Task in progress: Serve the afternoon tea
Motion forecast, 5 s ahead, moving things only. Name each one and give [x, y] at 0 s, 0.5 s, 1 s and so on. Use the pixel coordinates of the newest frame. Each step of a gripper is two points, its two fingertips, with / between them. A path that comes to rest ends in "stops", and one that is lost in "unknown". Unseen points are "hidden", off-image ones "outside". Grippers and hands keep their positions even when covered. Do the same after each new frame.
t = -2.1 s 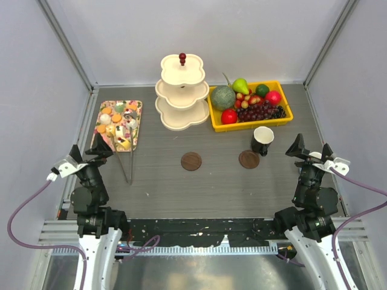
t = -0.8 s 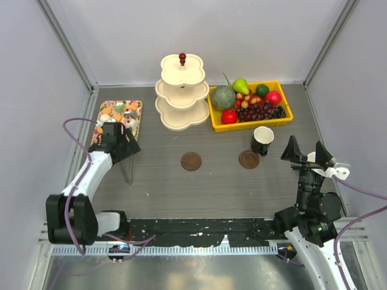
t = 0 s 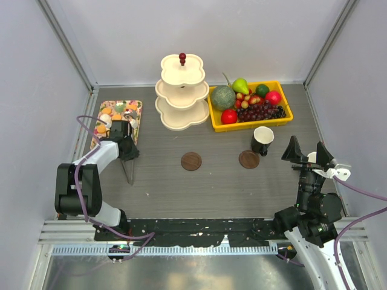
metal tongs: [126, 155] [130, 154] [144, 150] [178, 148] [198, 154] [206, 156] [207, 155] [209, 155] [209, 154] stops
robot's left gripper: [132, 157]/[136, 156] [136, 156]/[136, 156] [150, 146]/[150, 146] [187, 153]/[187, 153] [209, 163]/[209, 163] [213, 163]/[213, 163] [210, 157]/[219, 164] [189, 150]/[206, 166] [193, 152]/[207, 170] [199, 158]/[212, 173] [204, 162]/[209, 166]
robot's right gripper: [293, 136]/[319, 141] [293, 136]/[318, 141] [278, 132]/[301, 134] [240, 135]/[257, 135] [222, 138]/[232, 140] [221, 139]/[226, 141] [221, 140]/[225, 141] [222, 141]/[226, 143] stops

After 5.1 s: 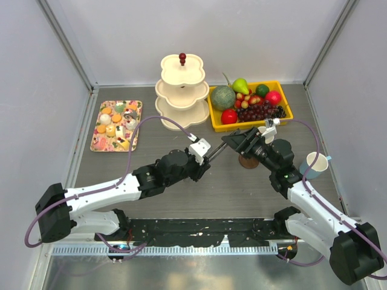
metal tongs: [212, 156] [213, 156] [214, 157] [215, 158] [216, 159] [204, 156] [165, 150] [129, 146] [120, 144] [121, 144] [123, 146]
robot's left gripper: [205, 160]/[210, 165] [207, 162]/[211, 165] [208, 163]/[212, 167] [208, 158]/[218, 168] [210, 160]/[219, 169] [207, 163]/[210, 167] [158, 152]/[167, 154] [121, 157]/[132, 154] [117, 161]/[130, 156] [119, 161]/[131, 156] [122, 160]/[132, 155]
robot's right gripper: [223, 137]/[229, 142] [227, 136]/[233, 142] [231, 135]/[233, 139] [231, 136]/[234, 140] [231, 137]/[233, 141] [232, 135]/[239, 143] [259, 128]/[278, 133] [278, 137]/[301, 144] [279, 143]/[302, 149] stops

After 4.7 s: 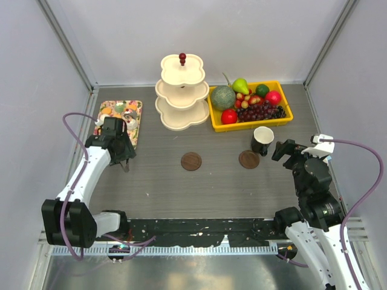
metal tongs: [122, 144] [123, 147] [134, 146] [153, 141] [174, 133] [188, 126] [191, 121] [192, 121] [192, 123] [180, 131] [156, 140]
yellow cake slice: hidden hidden hidden [171, 123] [184, 117] [198, 112] stops
robot's left gripper: [119, 161]/[131, 156] [123, 162]/[132, 157] [121, 163]/[128, 159] [141, 148]/[148, 147] [176, 138]/[183, 140] [186, 129]/[193, 131] [188, 126]/[194, 128] [188, 128]/[196, 130] [187, 129]/[197, 132] [177, 139]/[188, 140] [151, 144]/[161, 144]

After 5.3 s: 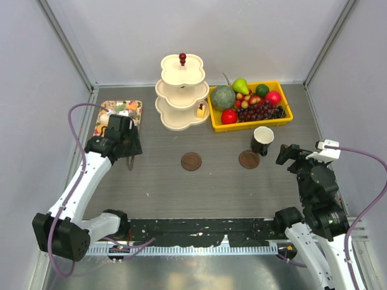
metal tongs: [131, 140] [120, 140] [119, 136] [119, 132] [119, 130] [132, 135] [151, 138] [171, 131] [177, 126] [179, 124] [177, 127]
white cake slice: hidden hidden hidden hidden hidden hidden [160, 122] [181, 117] [185, 115] [188, 113] [189, 112]
robot's left gripper: [128, 152]/[139, 150] [118, 157]/[129, 154] [116, 154]/[128, 150] [116, 150]/[127, 147] [119, 148]/[125, 145] [119, 148]/[126, 145] [150, 147]/[157, 147] [170, 136]/[176, 137] [174, 132]/[180, 132] [177, 130]/[183, 130] [177, 131]/[187, 132]

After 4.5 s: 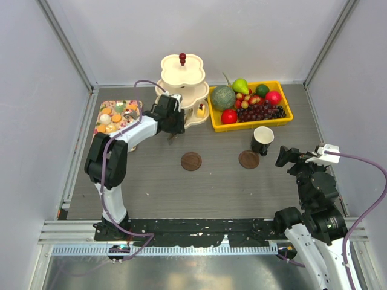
metal tongs: [180, 124] [176, 127] [173, 131] [149, 136] [114, 140] [100, 142] stops
robot's left gripper: [177, 130]/[184, 130] [177, 131]/[187, 132] [172, 133]/[182, 134] [151, 146]/[159, 145] [111, 154]/[120, 151] [92, 162]/[104, 156] [91, 161]/[105, 154] [97, 158]/[109, 151] [102, 158]/[113, 151] [103, 158]/[112, 151] [101, 156]/[108, 151]

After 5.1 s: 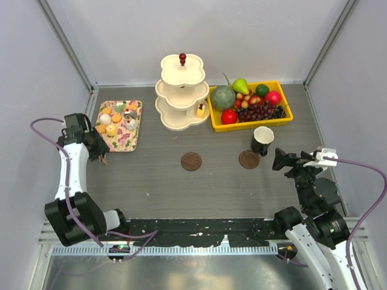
metal tongs: [97, 141] [128, 130] [153, 123] [161, 117] [165, 115] [163, 117] [152, 117] [136, 116] [130, 112] [129, 113] [131, 117]
pink roll cake: hidden [132, 113] [160, 110] hidden hidden hidden hidden hidden hidden hidden hidden
robot's left gripper: [101, 155]/[107, 151] [129, 137]/[136, 135] [152, 129]/[158, 128] [159, 120]/[165, 119] [163, 121]/[171, 121] [161, 123]/[170, 123] [154, 129]/[164, 129] [134, 130]/[145, 127] [128, 123]/[138, 118] [131, 128]/[141, 122] [134, 128]/[142, 122]

